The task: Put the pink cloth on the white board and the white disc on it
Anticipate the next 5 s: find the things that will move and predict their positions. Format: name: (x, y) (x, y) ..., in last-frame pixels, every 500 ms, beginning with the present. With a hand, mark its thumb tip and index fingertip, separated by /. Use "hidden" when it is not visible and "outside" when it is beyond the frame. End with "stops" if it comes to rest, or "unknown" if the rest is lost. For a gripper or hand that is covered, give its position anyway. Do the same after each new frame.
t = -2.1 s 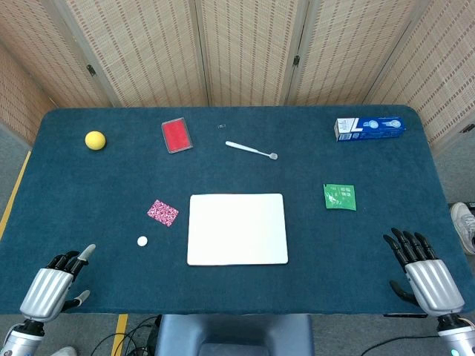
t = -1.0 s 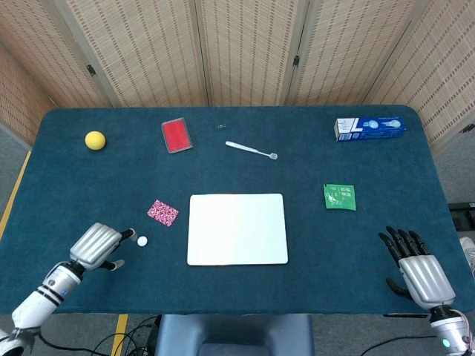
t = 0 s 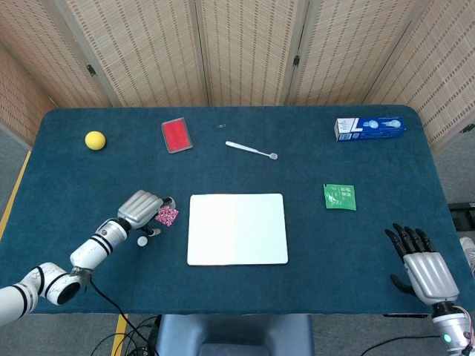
pink patterned cloth: (163, 213) (163, 213) (163, 213) (163, 214) (163, 214) (162, 217) (172, 225) (206, 237) (237, 238) (246, 229) (245, 227)
left robot hand: (159, 231)/(173, 207) (163, 227)/(178, 205) (161, 226)/(174, 206) (160, 226)/(171, 208) (160, 226)/(171, 208) (161, 225)/(166, 214) (171, 231)/(177, 221) (204, 244)/(210, 233) (237, 245)/(243, 234) (239, 244)/(260, 216) (224, 250)/(243, 221)
right robot hand: (391, 275)/(385, 230) (395, 273)/(390, 227) (398, 270)/(395, 225) (399, 269)/(397, 224) (399, 270)/(396, 224) (398, 271)/(395, 225) (396, 275)/(392, 228) (398, 281)/(392, 232) (401, 283)/(393, 234) (403, 281)/(396, 232) (399, 284)/(391, 236)

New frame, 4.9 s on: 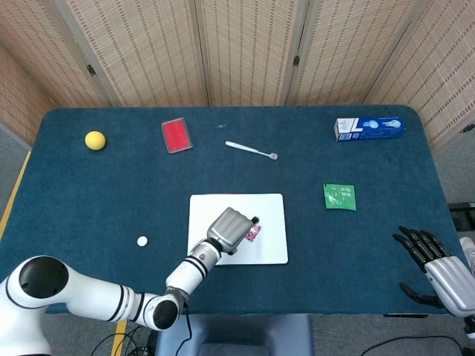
small white disc: (142, 241) hidden (142, 241) (142, 241) (142, 241) (142, 241) (143, 239) (145, 238) (165, 234) (213, 234) hidden
left robot hand: (235, 251)/(257, 222) (178, 243)/(188, 220) (144, 243)/(151, 220) (134, 250)/(140, 228) (139, 251)/(144, 231) (141, 249)/(146, 232) (142, 246)/(146, 233) (144, 245)/(147, 233) (163, 242)/(168, 229) (210, 241)/(216, 228) (237, 239)/(244, 225)
right robot hand: (401, 283)/(393, 235) (391, 288)/(381, 240) (386, 286)/(374, 240) (381, 293)/(367, 247) (382, 293)/(368, 248) (383, 292)/(369, 247) (384, 290)/(371, 244) (383, 289)/(371, 244) (386, 289)/(375, 243) (395, 284)/(386, 236) (402, 282)/(394, 232)

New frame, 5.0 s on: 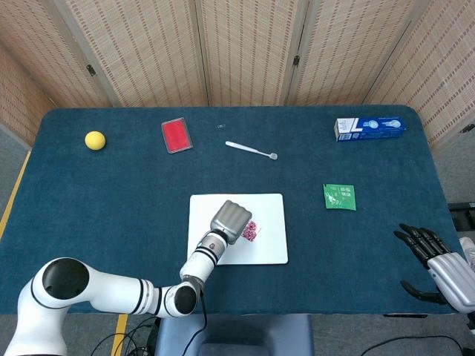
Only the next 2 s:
left robot hand: (237, 239)/(244, 225) (250, 238)/(255, 225) (253, 237)/(258, 225) (250, 242)/(266, 218) (190, 248)/(206, 213)
right robot hand: (402, 282)/(394, 232) (406, 279)/(400, 229) (409, 280)/(404, 230) (407, 282)/(400, 231) (403, 281)/(396, 232)

